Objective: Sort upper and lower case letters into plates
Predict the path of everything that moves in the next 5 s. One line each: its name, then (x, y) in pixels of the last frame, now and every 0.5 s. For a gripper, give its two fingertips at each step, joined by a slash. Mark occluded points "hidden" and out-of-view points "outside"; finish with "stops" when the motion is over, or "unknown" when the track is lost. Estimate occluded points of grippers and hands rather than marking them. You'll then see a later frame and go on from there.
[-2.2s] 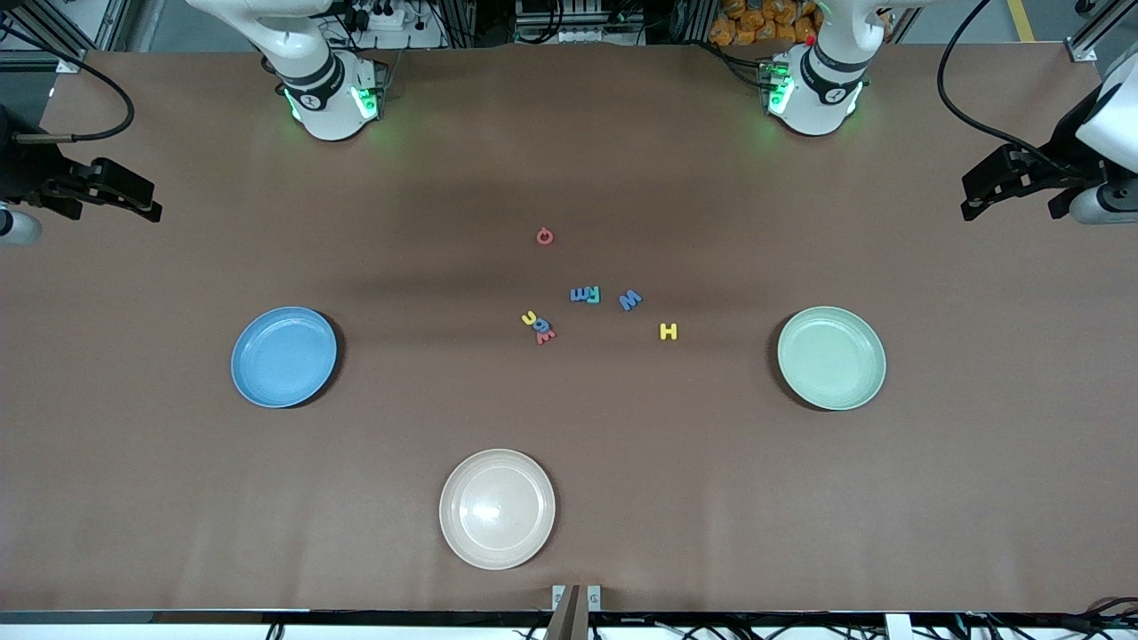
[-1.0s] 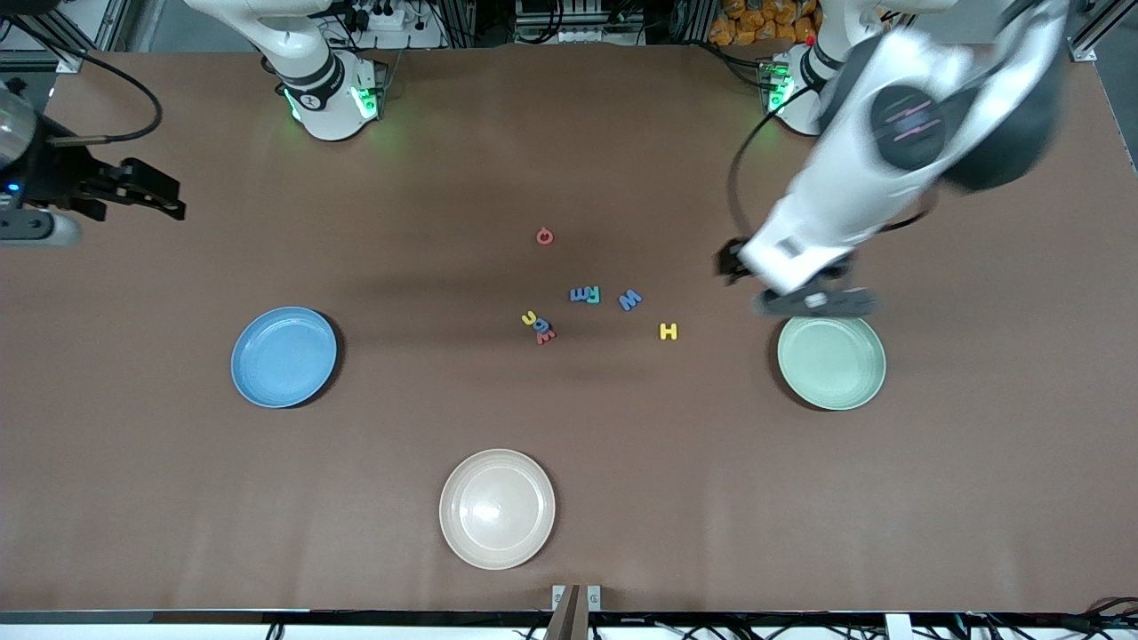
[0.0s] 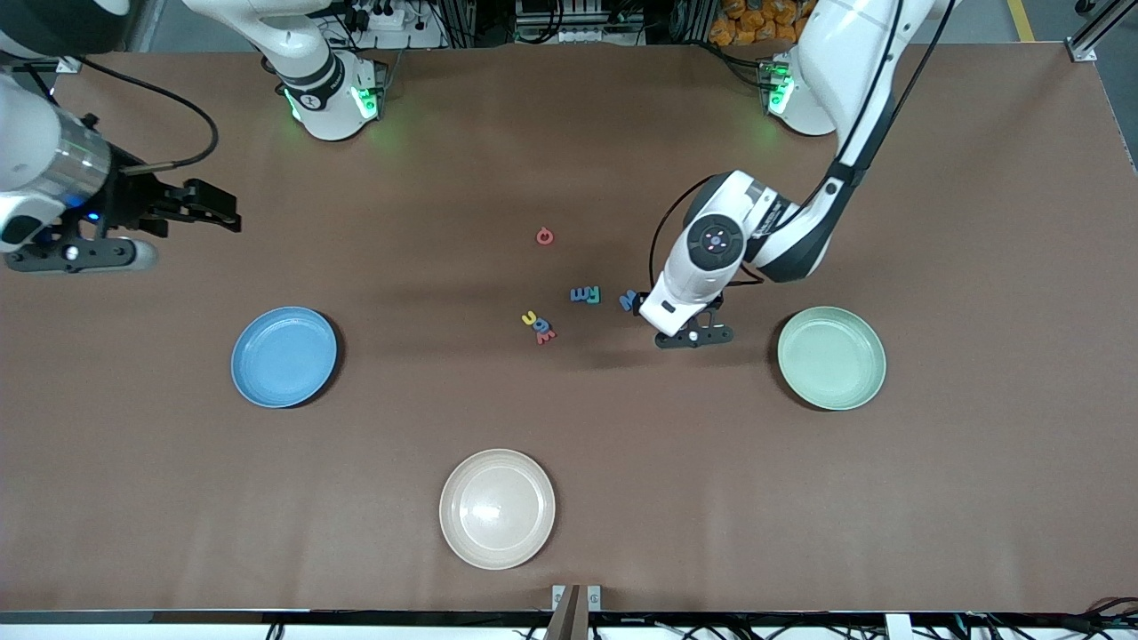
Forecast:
robot's left gripper: (647, 315)/(691, 310) (653, 326)/(693, 324) (656, 328)/(692, 327) (657, 331)/(686, 330) (690, 352)/(707, 351) (811, 360)/(830, 363) (837, 350)/(863, 355) (788, 345)/(837, 360) (712, 333)/(758, 356) (663, 312)/(703, 339) (630, 291)/(668, 318)
robot's right gripper: (173, 232)/(240, 226) (267, 259)/(329, 247) (365, 268)/(421, 247) (407, 274)/(457, 252) (433, 285)/(480, 263) (464, 296)/(509, 272) (491, 306)/(534, 286) (497, 314)/(537, 294) (504, 321)/(544, 302) stops

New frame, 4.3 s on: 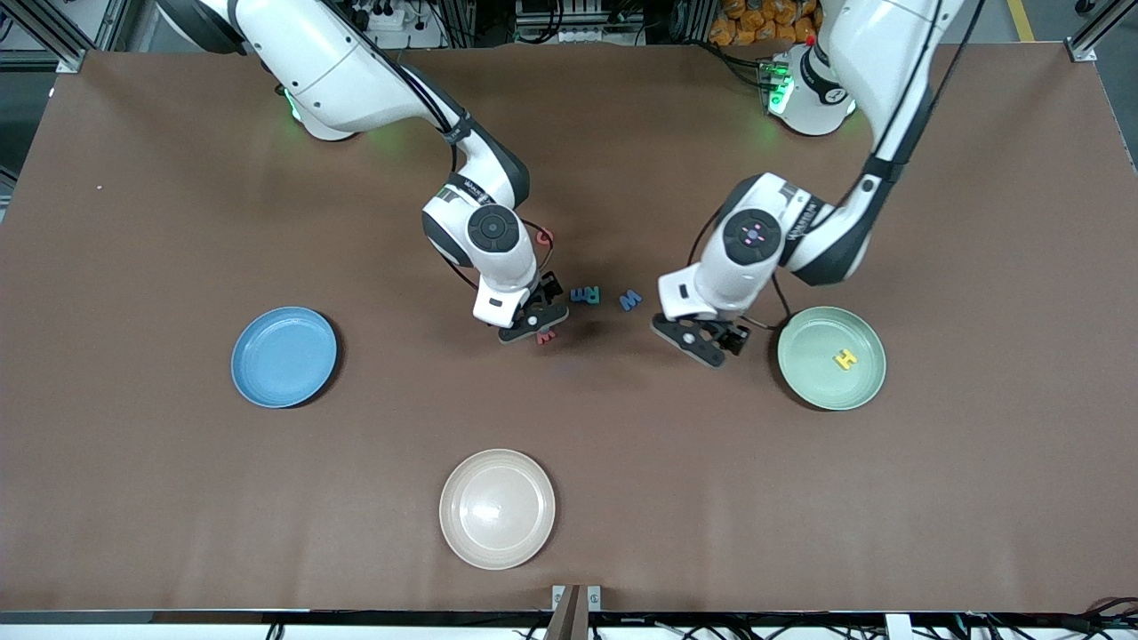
blue letter W: (629, 300) hidden hidden hidden hidden (667, 341) hidden hidden hidden hidden (830, 368)
robot's left gripper: (676, 321)/(718, 348) (642, 296)/(680, 323) (618, 282)/(653, 310) (613, 279)/(646, 306) (617, 287)/(642, 309) (634, 309)/(647, 319) (712, 348)/(728, 357) (824, 356)/(842, 363) (828, 350)/(864, 363) (717, 329)/(768, 338) (642, 295)/(688, 314)
robot's right gripper: (504, 321)/(545, 303) (506, 324)/(545, 307) (510, 327)/(544, 313) (514, 327)/(541, 315) (520, 324)/(539, 316) (523, 323)/(537, 317) (520, 321)/(532, 317) (473, 321)/(487, 318) (351, 349)/(365, 348) (257, 353)/(270, 355) (258, 353)/(274, 356)

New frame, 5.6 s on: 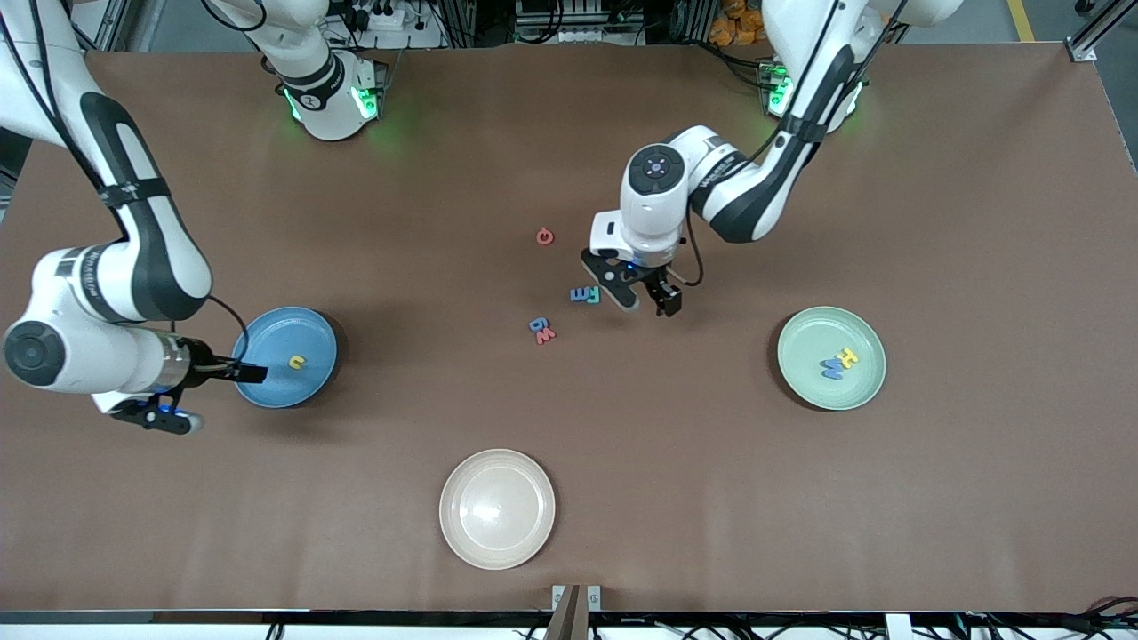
robot's left gripper: (627, 277)/(658, 310) (604, 260)/(622, 296) (600, 265)/(610, 302) (593, 275)/(602, 314) (592, 277)/(601, 316) (591, 277)/(600, 314) (588, 281)/(595, 311) (588, 286)/(592, 302) (618, 283)/(623, 299) (700, 300)/(711, 317) (790, 321)/(807, 334)
robot's right gripper: (214, 362)/(261, 373) (248, 357)/(292, 373) (311, 352)/(347, 384) (356, 351)/(386, 389) (389, 341)/(416, 381) (436, 336)/(463, 375) (469, 325)/(499, 360) (489, 325)/(518, 360) (497, 326)/(525, 360) (521, 317)/(548, 350) (515, 323)/(546, 353)

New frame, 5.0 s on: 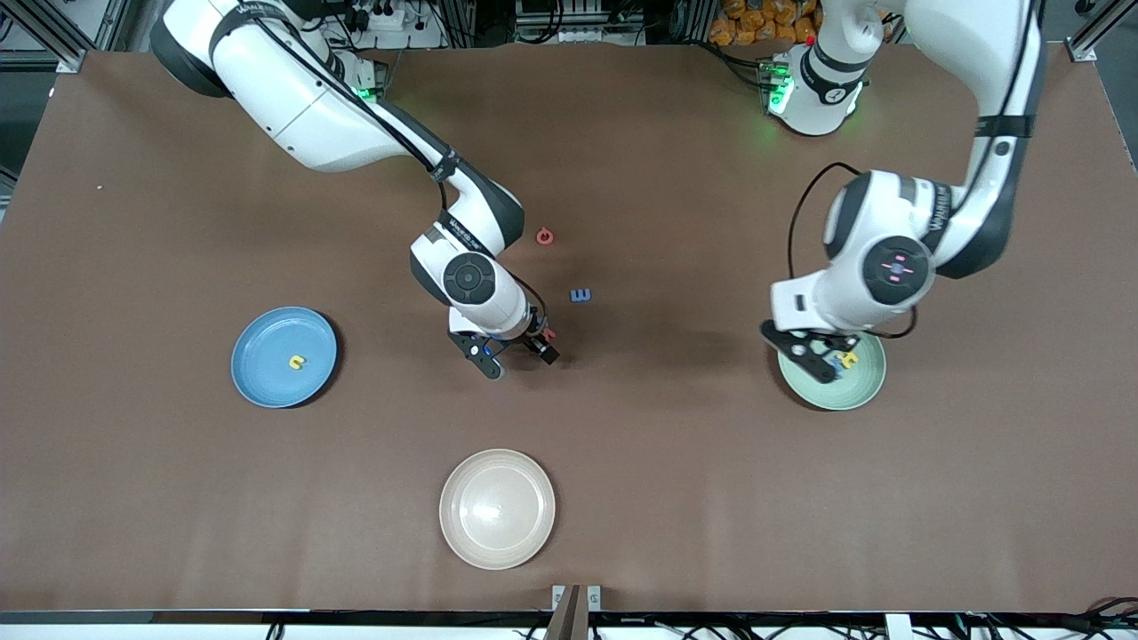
robot's left gripper: (790, 321)/(807, 334) (826, 323)/(844, 333) (829, 321)/(848, 331) (822, 328)/(873, 351) (850, 318)/(913, 335) (848, 301)/(915, 299) stops
robot's right gripper: (515, 323)/(546, 353) (520, 321)/(550, 350) (525, 319)/(564, 337) (517, 334)/(561, 334) (520, 334)/(564, 327) (521, 335)/(565, 324) (519, 339)/(561, 327) stops

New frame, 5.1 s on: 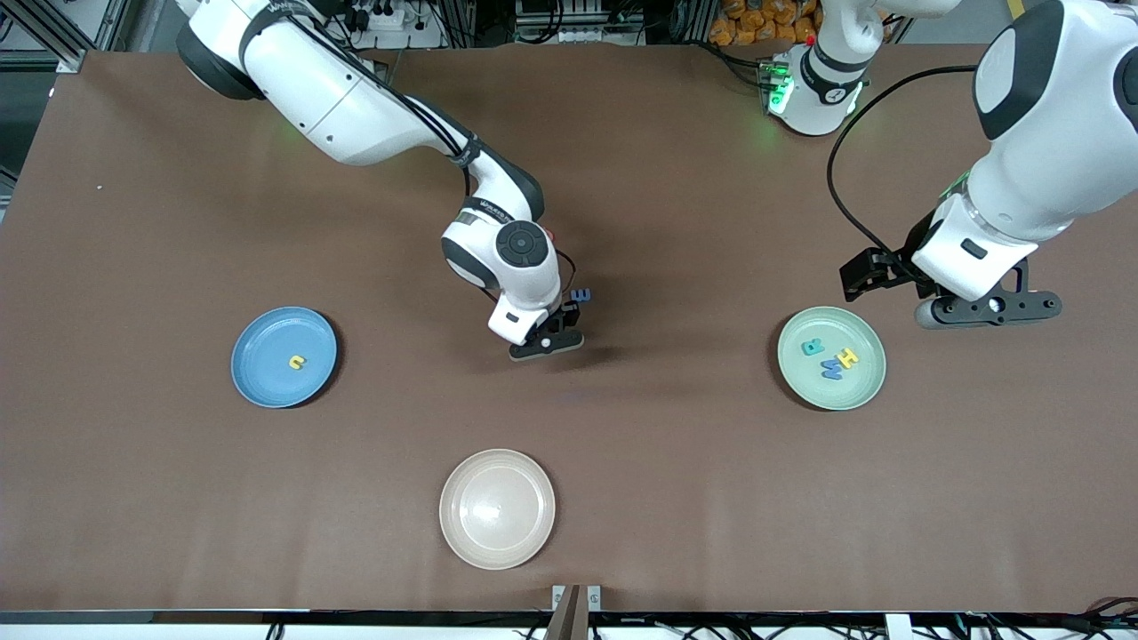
robot's left gripper: (849, 296)/(916, 292) (850, 295)/(916, 292) (850, 295)/(916, 291) (847, 294)/(914, 291) (771, 271)/(837, 272) (615, 220)/(674, 231) (535, 217)/(583, 227) (524, 221)/(567, 232) (522, 227)/(562, 238) stops
robot's right gripper: (530, 338)/(557, 332) (535, 337)/(553, 333) (530, 332)/(549, 329) (471, 345)/(491, 344) (323, 360)/(344, 362) (263, 365)/(284, 369) (266, 361)/(286, 364) (259, 354)/(296, 360) (289, 353)/(336, 364) (354, 344)/(398, 362) (352, 349)/(394, 371)

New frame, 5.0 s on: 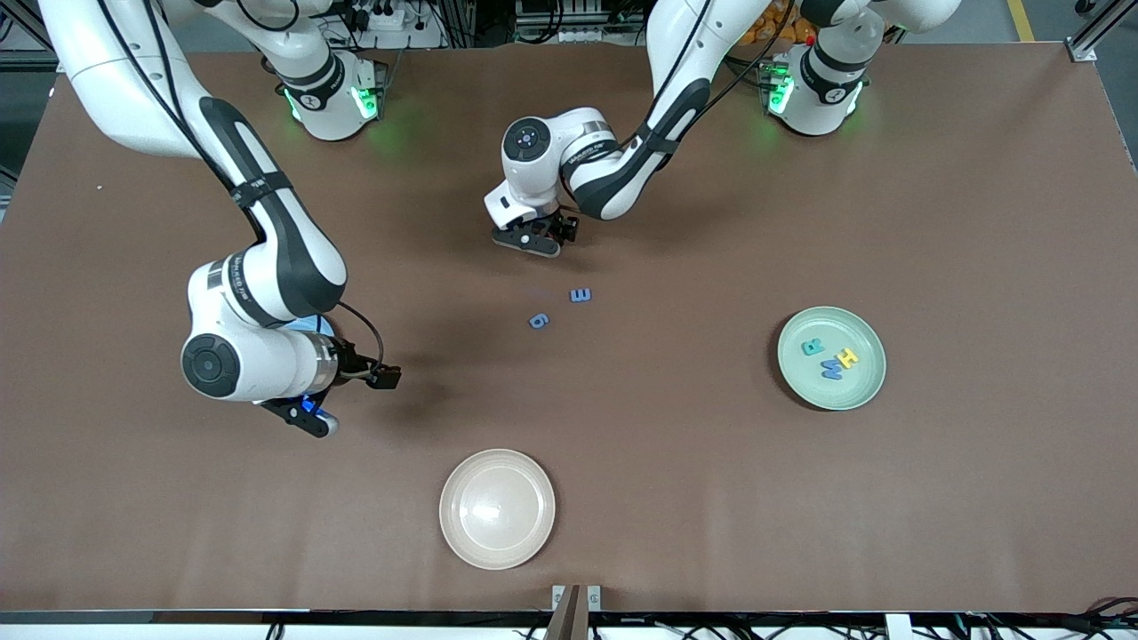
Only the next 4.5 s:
robot's left gripper: (526, 231)/(559, 239) (529, 233)/(555, 240) (534, 239)/(549, 242) (571, 256)/(591, 257) (684, 306)/(705, 304) (770, 334)/(790, 331) (813, 358)/(832, 355) (811, 371)/(863, 364) (831, 322)/(900, 320) (893, 304)/(968, 300)
robot's right gripper: (352, 349)/(395, 371) (349, 355)/(391, 377) (338, 362)/(381, 385) (369, 356)/(407, 387) (448, 335)/(477, 374) (507, 309)/(530, 351) (523, 308)/(540, 349) (526, 302)/(543, 342) stops

